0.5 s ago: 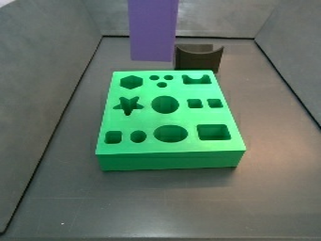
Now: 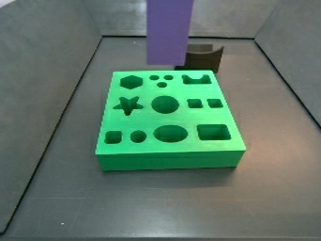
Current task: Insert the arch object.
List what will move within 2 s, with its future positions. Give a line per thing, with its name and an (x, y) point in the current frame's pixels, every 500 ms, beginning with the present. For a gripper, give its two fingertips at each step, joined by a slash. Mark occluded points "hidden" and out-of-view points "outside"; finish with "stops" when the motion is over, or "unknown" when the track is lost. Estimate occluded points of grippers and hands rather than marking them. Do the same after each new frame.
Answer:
purple arch block: (169, 28) (184, 30) (192, 34) (198, 39) (204, 44)
robot gripper: outside (170, 7)/(210, 9) (175, 15)/(214, 16) (181, 25)/(220, 26) (188, 35)/(225, 36)

